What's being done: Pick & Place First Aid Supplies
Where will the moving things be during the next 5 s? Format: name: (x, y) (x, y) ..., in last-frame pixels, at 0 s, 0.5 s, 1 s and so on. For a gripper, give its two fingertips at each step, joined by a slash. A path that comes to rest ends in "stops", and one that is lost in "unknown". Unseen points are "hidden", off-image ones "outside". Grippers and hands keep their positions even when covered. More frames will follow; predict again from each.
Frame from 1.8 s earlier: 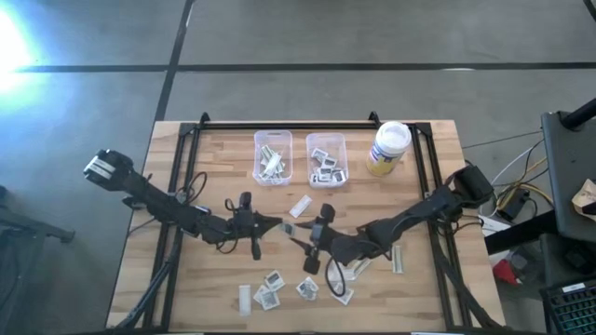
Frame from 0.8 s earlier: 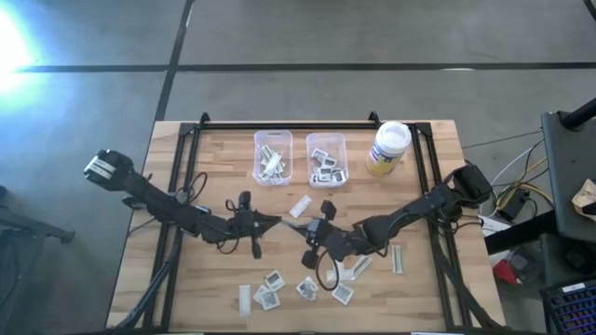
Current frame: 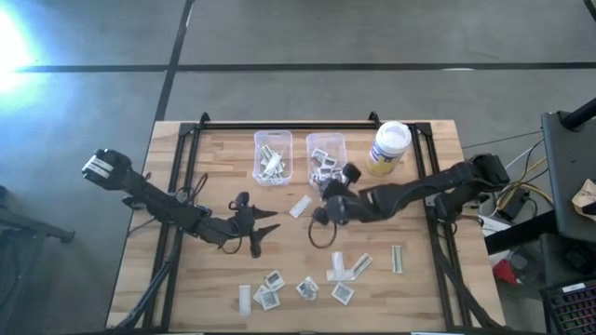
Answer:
square wipe packet: (319, 187) (317, 174) (320, 176) stops
robot's left gripper: (277, 214)/(280, 224) (275, 216)/(277, 225) (274, 218)/(277, 227) (274, 218)/(277, 228) (273, 219)/(275, 229) (273, 224)/(275, 234) (281, 227)/(281, 237) (289, 217)/(290, 228) (296, 215)/(297, 224) (296, 208)/(299, 217) (296, 208)/(300, 217)
robot's right gripper: (319, 184)/(319, 184) (325, 168)/(325, 168) (331, 169)/(331, 169) (329, 178)/(333, 173) (329, 216)/(332, 211) (338, 245)/(339, 240) stops

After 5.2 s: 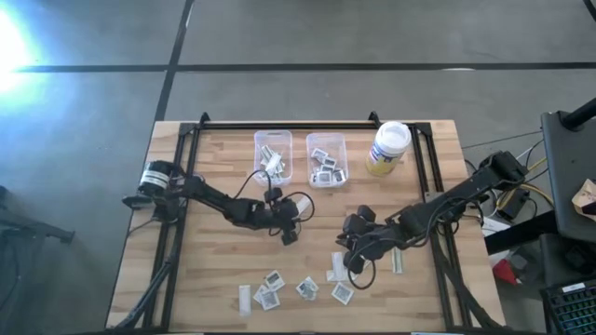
long white bandage packet: (300, 206) (301, 203) (301, 205) (301, 214) (301, 226) (302, 233) (302, 233) (303, 233) (303, 233) (302, 235) (301, 241)
robot's left gripper: (296, 209)/(300, 218) (294, 204)/(297, 211) (294, 206)/(294, 207) (291, 221)/(291, 221) (288, 238)/(288, 238) (289, 238)/(289, 238) (289, 237)/(289, 237) (292, 237)/(292, 237) (293, 235)/(293, 235) (294, 235)/(294, 235) (290, 229)/(291, 237)
robot's right gripper: (337, 242)/(338, 238) (337, 242)/(338, 239) (337, 242)/(338, 238) (337, 242)/(338, 239) (330, 245)/(331, 241) (324, 236)/(329, 231) (319, 231)/(324, 227) (313, 232)/(317, 229) (312, 236)/(315, 233) (313, 234)/(313, 234) (313, 238)/(313, 238)

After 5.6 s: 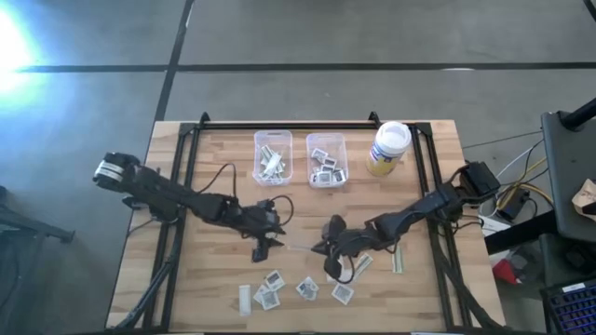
long white bandage packet: (300, 248) (294, 248) (295, 248) (296, 248) (286, 213) (277, 179) (273, 166) stops
robot's left gripper: (284, 233)/(283, 244) (288, 243)/(286, 253) (288, 247)/(288, 248) (287, 247)/(287, 247) (280, 205)/(280, 205) (266, 165)/(266, 165) (267, 164)/(267, 164) (266, 161)/(269, 164) (267, 167)/(270, 173) (269, 216)/(269, 224) (261, 246)/(260, 254)
robot's right gripper: (312, 249)/(312, 249) (306, 250)/(306, 250) (306, 250)/(306, 250) (307, 252)/(308, 247) (322, 244)/(323, 236) (323, 247)/(325, 241) (323, 246)/(324, 241) (325, 252)/(326, 248) (331, 261)/(332, 257) (332, 262)/(333, 258) (323, 275)/(323, 267)

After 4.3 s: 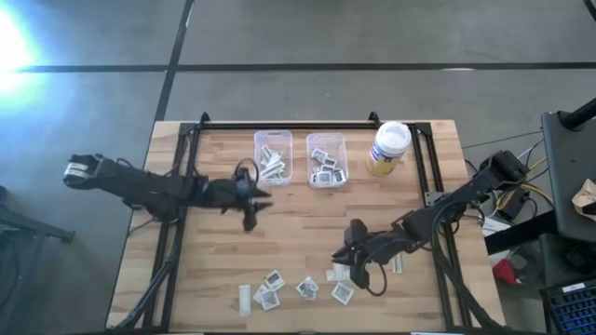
square wipe packet: (306, 290) (306, 290) (306, 290) (306, 290) (306, 290) (306, 290) (306, 290) (306, 290) (308, 286) (311, 279) (314, 273)
robot's left gripper: (271, 194)/(273, 202) (263, 240)/(262, 248) (257, 246)/(257, 254) (252, 247)/(252, 254) stops
robot's right gripper: (333, 261)/(333, 258) (325, 268)/(325, 262) (325, 275)/(325, 266) (320, 281)/(322, 273) (318, 289)/(321, 283) (309, 292)/(312, 286) (308, 291)/(311, 286) (311, 289)/(314, 284) (311, 289)/(314, 284) (312, 287)/(313, 285) (314, 279)/(315, 278)

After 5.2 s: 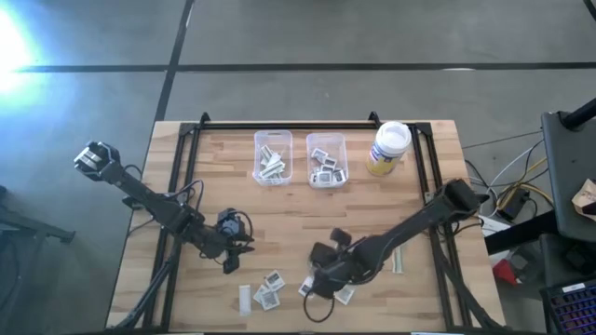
square wipe packet: (315, 271) (317, 236) (319, 201) (321, 167) (327, 168) stops
robot's left gripper: (253, 241)/(254, 249) (254, 242)/(255, 250) (254, 243)/(255, 250) (254, 244)/(254, 251) (256, 241)/(257, 249) (255, 242)/(256, 250) (255, 242)/(256, 250) (255, 246)/(258, 255) (262, 268)/(266, 277) (262, 276)/(267, 284) (263, 276)/(268, 284)
robot's right gripper: (317, 263)/(318, 262) (321, 205)/(322, 204) (328, 157)/(328, 157) (333, 160)/(333, 159) (334, 162)/(334, 162) (333, 165)/(335, 164) (329, 172)/(334, 168) (330, 195)/(332, 190) (331, 213)/(333, 209) stops

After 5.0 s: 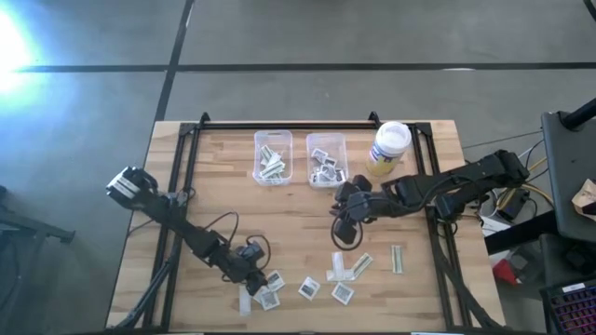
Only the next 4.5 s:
square wipe packet: (274, 280) (275, 281) (276, 281) (279, 278) (286, 273) (291, 253) (293, 246) (293, 240) (293, 234) (295, 224)
robot's left gripper: (263, 276)/(268, 284) (266, 279)/(271, 286) (268, 282)/(268, 283) (271, 278)/(271, 278) (278, 271)/(278, 271) (281, 250)/(281, 250) (284, 242)/(284, 242) (284, 237)/(284, 237) (284, 231)/(284, 231) (287, 220)/(287, 220)
robot's right gripper: (331, 212)/(332, 209) (330, 211)/(332, 207) (331, 211)/(332, 208) (333, 223)/(334, 220) (328, 249)/(329, 245) (322, 250)/(322, 247) (307, 245)/(308, 237) (303, 238)/(304, 229) (303, 233)/(304, 223) (301, 227)/(303, 217)

